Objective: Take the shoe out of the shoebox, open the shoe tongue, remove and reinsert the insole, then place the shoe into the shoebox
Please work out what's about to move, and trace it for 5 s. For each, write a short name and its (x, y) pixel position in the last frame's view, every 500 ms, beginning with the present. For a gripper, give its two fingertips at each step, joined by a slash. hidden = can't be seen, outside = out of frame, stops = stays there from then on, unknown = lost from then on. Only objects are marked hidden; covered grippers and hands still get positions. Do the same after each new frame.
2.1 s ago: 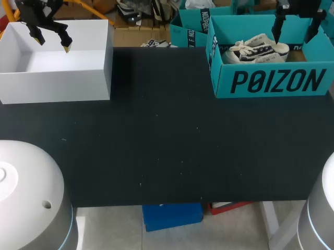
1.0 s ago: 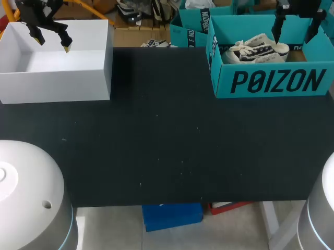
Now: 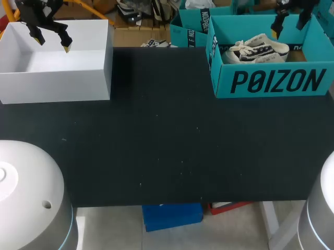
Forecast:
black and white canvas sneaker: (273, 69) (273, 69) (273, 69) (273, 69) (273, 69) (273, 69) (273, 69) (273, 69) (273, 70) (273, 70) (278, 63)
robot's right gripper: (277, 37)/(297, 28) (294, 42)/(302, 27) (303, 45)/(296, 29) (303, 42)/(287, 27) (291, 43)/(280, 28) (280, 51)/(274, 40) (276, 55)/(272, 48) (273, 60)/(269, 54) (267, 71)/(265, 65) (263, 72)/(263, 71) (271, 61)/(271, 61)

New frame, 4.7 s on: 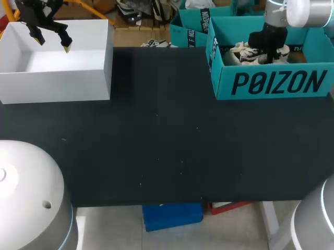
black and white canvas sneaker: (273, 71) (281, 57) (286, 40) (274, 31) (242, 43) (205, 70) (169, 101) (157, 120) (154, 126) stops
robot's right gripper: (264, 71)/(264, 70) (276, 54)/(276, 54) (282, 35)/(282, 35) (269, 26)/(269, 25) (236, 39)/(236, 38) (188, 70)/(188, 70) (165, 95)/(165, 94) (154, 112)/(154, 112) (152, 119)/(152, 118) (154, 114)/(155, 100) (161, 94)/(162, 75)

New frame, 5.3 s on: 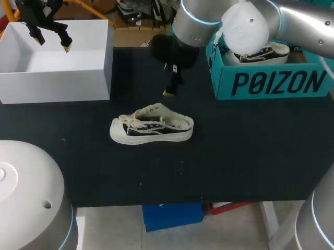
robot's right gripper: (166, 95)/(167, 74) (175, 99)/(175, 77) (176, 100)/(175, 77) (176, 100)/(176, 77) (175, 101)/(175, 79) (177, 118)/(178, 95) (177, 126)/(178, 104) (178, 133)/(179, 112) (177, 137)/(178, 117) (175, 140)/(176, 121) (174, 139)/(175, 122)

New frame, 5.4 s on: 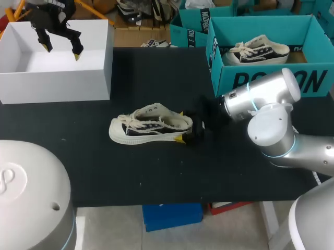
robot's left gripper: (52, 51)/(77, 58) (76, 72)/(104, 77) (85, 76)/(113, 82) (85, 84)/(114, 87) (114, 97)/(142, 102) (134, 107)/(160, 115) (140, 113)/(164, 122) (140, 118)/(158, 125) (148, 120)/(150, 120) (148, 115)/(149, 115) (142, 108)/(143, 108)

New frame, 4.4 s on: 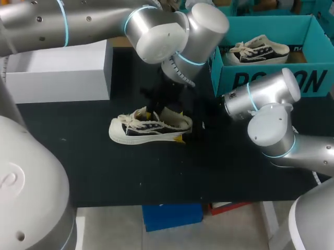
robot's left gripper: (148, 117)/(149, 117) (144, 109)/(145, 109) (136, 108)/(136, 108) (126, 110)/(127, 110) (122, 115)/(122, 115) (116, 113)/(126, 114) (116, 102)/(140, 110) (134, 94)/(144, 102) (149, 98)/(149, 98) (150, 99)/(150, 99) (159, 100)/(159, 100)

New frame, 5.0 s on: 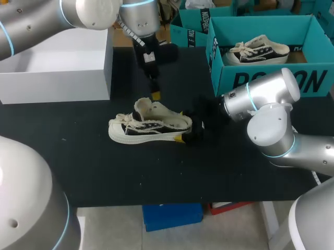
robot's left gripper: (159, 100)/(159, 100) (166, 109)/(166, 109) (164, 118)/(164, 118) (161, 129)/(161, 129) (161, 132)/(161, 132) (162, 135)/(162, 135) (162, 137)/(162, 138) (163, 134)/(164, 138) (160, 135)/(161, 139) (151, 135)/(152, 141) (150, 134)/(150, 139)

